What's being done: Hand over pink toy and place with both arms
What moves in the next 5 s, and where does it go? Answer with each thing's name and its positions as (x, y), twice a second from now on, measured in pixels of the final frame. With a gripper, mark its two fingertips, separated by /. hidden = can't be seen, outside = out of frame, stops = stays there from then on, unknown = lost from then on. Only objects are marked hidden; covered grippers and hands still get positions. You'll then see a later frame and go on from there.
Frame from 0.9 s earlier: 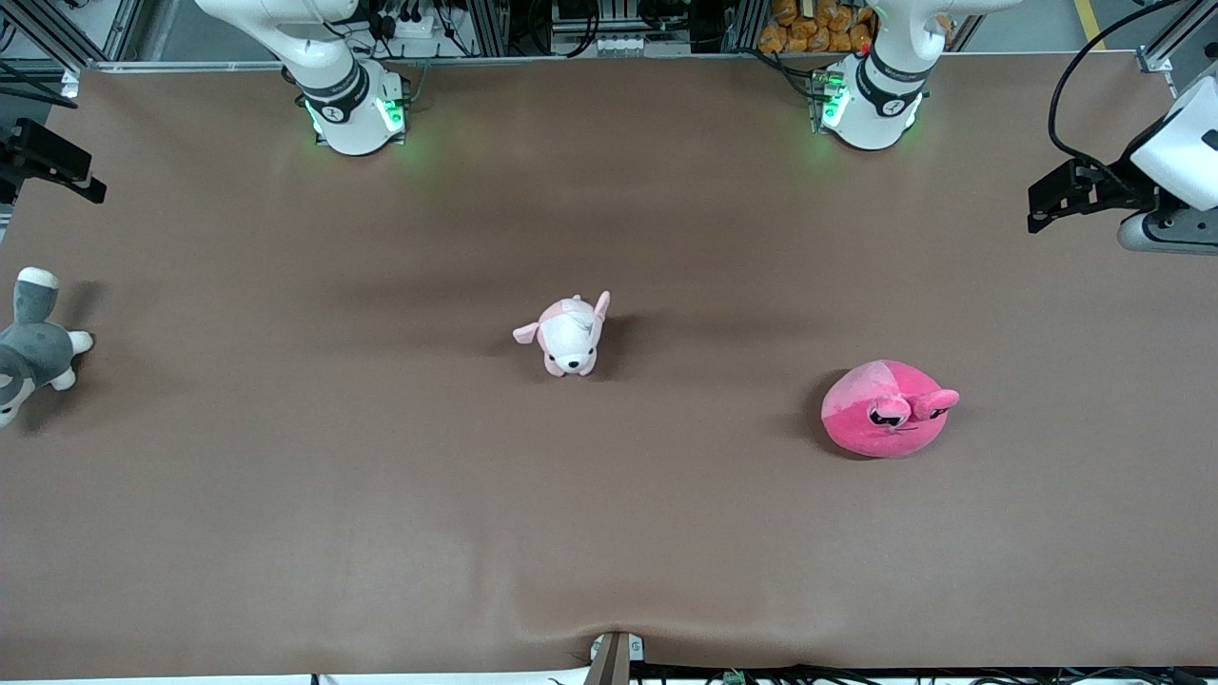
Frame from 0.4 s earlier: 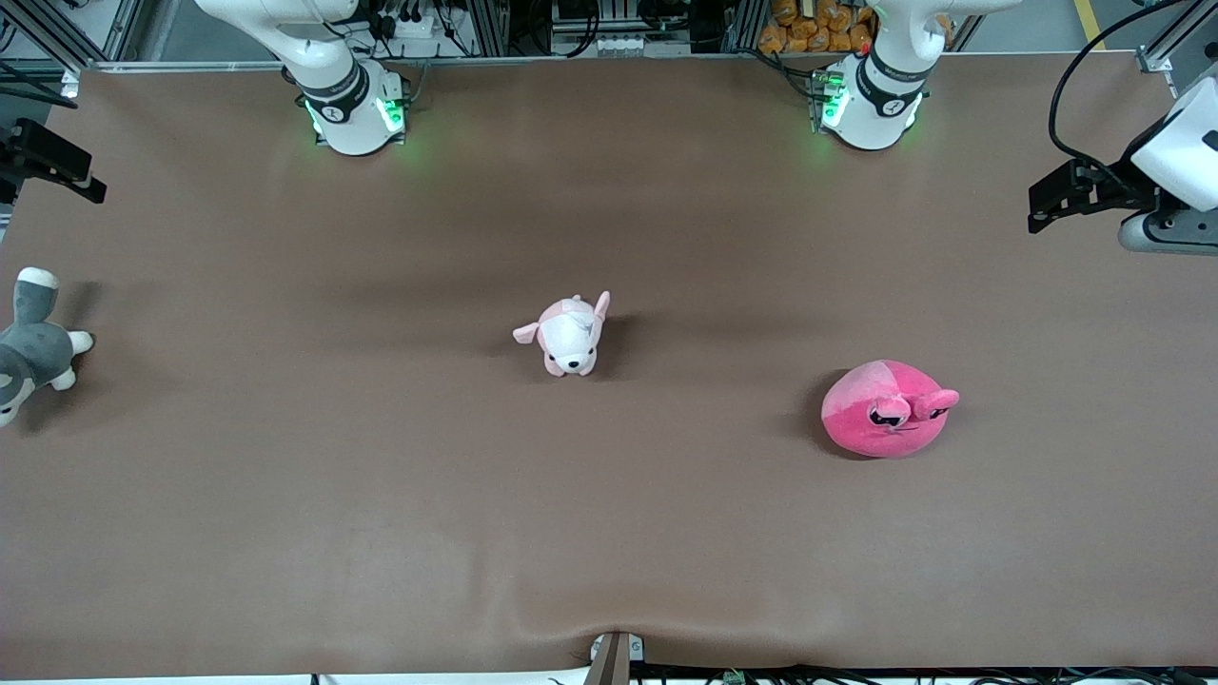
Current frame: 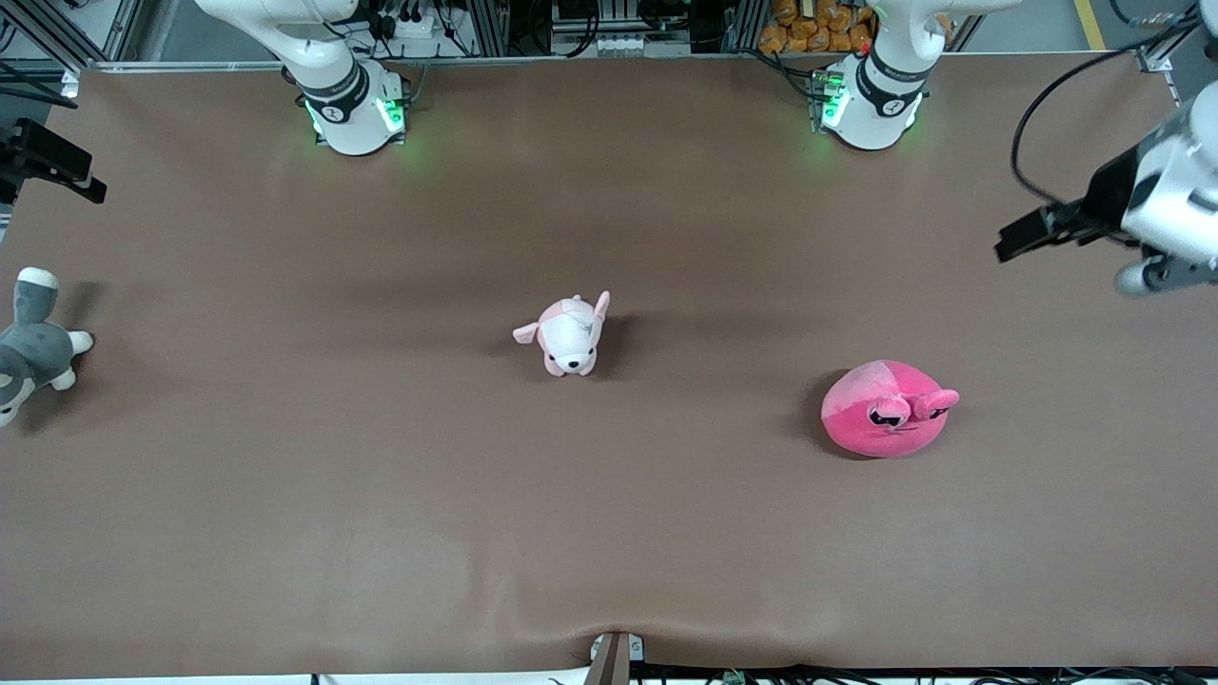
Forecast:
round bright pink plush toy: (885, 409) (885, 409) (885, 409) (885, 409) (885, 409) (880, 416) (799, 408) (667, 371) (610, 351) (605, 345) (593, 345)
robot's left gripper: (1006, 257)/(1080, 241) (958, 345)/(1004, 301) (937, 397)/(959, 342) (928, 432)/(929, 375) (941, 420)/(940, 397) (937, 413)/(937, 406) (839, 390)/(836, 382) (688, 348)/(686, 340) (626, 330)/(625, 322) (617, 323)/(616, 316) (617, 323)/(616, 316)
robot's right gripper: (16, 195)/(101, 195) (16, 195)/(101, 195) (33, 223)/(115, 223) (35, 267)/(116, 268) (92, 266)/(157, 275) (168, 257)/(212, 290) (344, 243)/(354, 309) (507, 279)/(491, 352) (534, 277)/(526, 344) (550, 278)/(553, 332) (548, 312)/(548, 322)

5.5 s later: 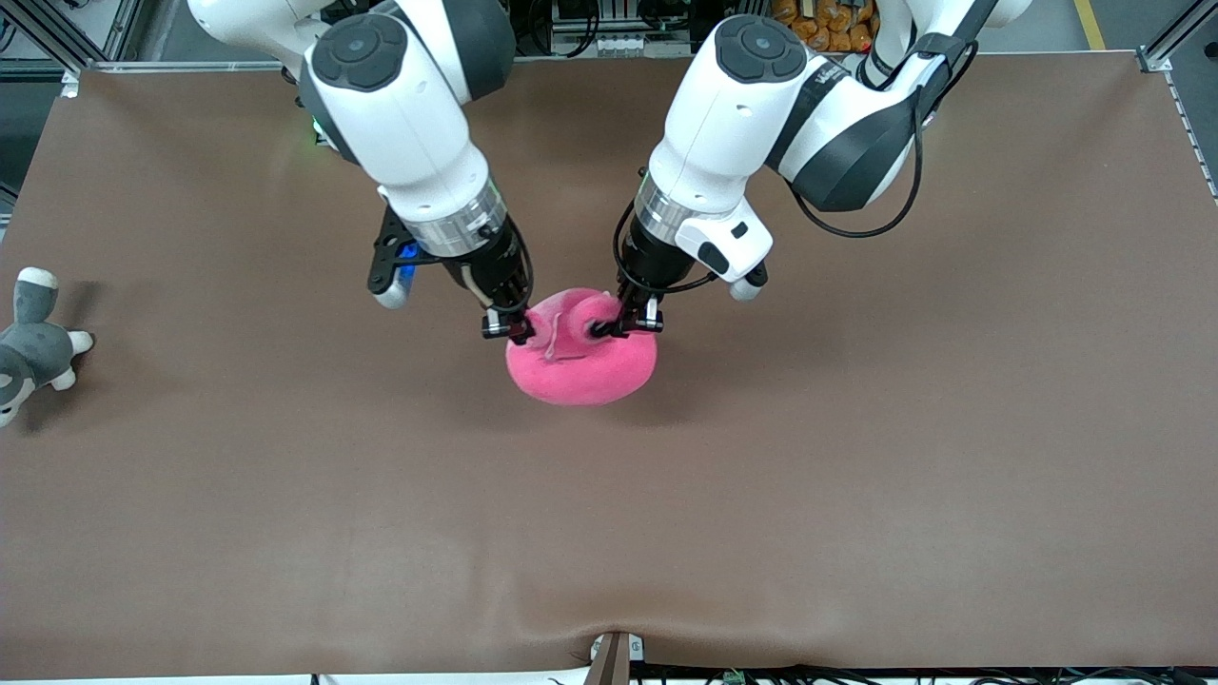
round bright pink plush toy: (580, 346) (459, 360) (347, 367) (261, 356) stops
robot's left gripper: (620, 329)/(619, 317) (682, 374)/(687, 321) (848, 368)/(868, 307) (953, 307)/(998, 258) (1017, 252)/(1082, 221) (1041, 221)/(1124, 215) (1061, 210)/(1147, 216) (1055, 221)/(1141, 226) stops
robot's right gripper: (529, 327)/(528, 334) (416, 339)/(416, 346) (279, 352)/(278, 360) (188, 353)/(189, 359) (202, 354)/(203, 359) (191, 343)/(198, 367) (106, 318)/(124, 369) (65, 234)/(111, 278) outside/(64, 187) (33, 170)/(110, 182) (18, 165)/(100, 169)

